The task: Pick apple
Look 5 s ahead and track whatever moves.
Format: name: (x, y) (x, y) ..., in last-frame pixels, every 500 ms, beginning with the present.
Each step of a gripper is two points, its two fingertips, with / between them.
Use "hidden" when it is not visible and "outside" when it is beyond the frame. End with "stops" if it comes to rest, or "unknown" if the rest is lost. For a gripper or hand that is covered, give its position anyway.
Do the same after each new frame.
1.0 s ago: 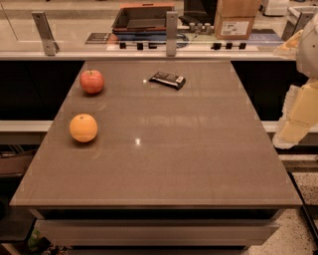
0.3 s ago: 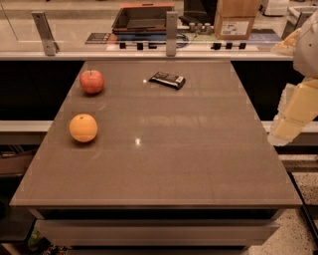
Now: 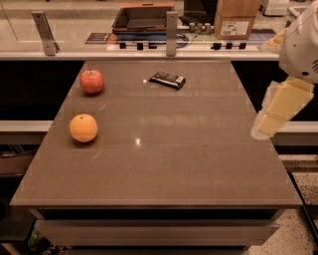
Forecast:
robot gripper with cream fingers: (257, 135)/(260, 47) (223, 122)/(240, 42) (193, 108)/(220, 38) (170, 97)/(199, 34) (151, 90)/(180, 31) (143, 91)/(172, 38) (128, 91)/(159, 45) (112, 92)/(143, 51) (95, 95)/(125, 59) (87, 99)/(116, 67) (83, 99)/(112, 71)

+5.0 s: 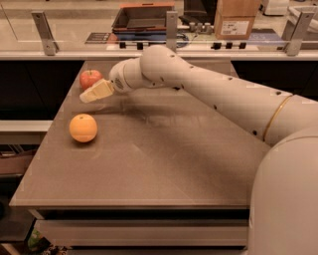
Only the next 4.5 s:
red apple: (92, 82) (92, 82) (92, 82) (92, 82) (91, 82) (90, 83) (89, 83) (88, 79) (89, 68) (90, 60)
robot gripper with cream fingers: (83, 99)/(112, 71) (80, 96)/(108, 70) (76, 94)/(105, 69) (75, 91)/(101, 68) (76, 87)/(94, 69) (76, 86)/(90, 71) (75, 86)/(86, 73) (74, 83)/(86, 69) (75, 72)/(88, 57) (76, 64)/(89, 48)

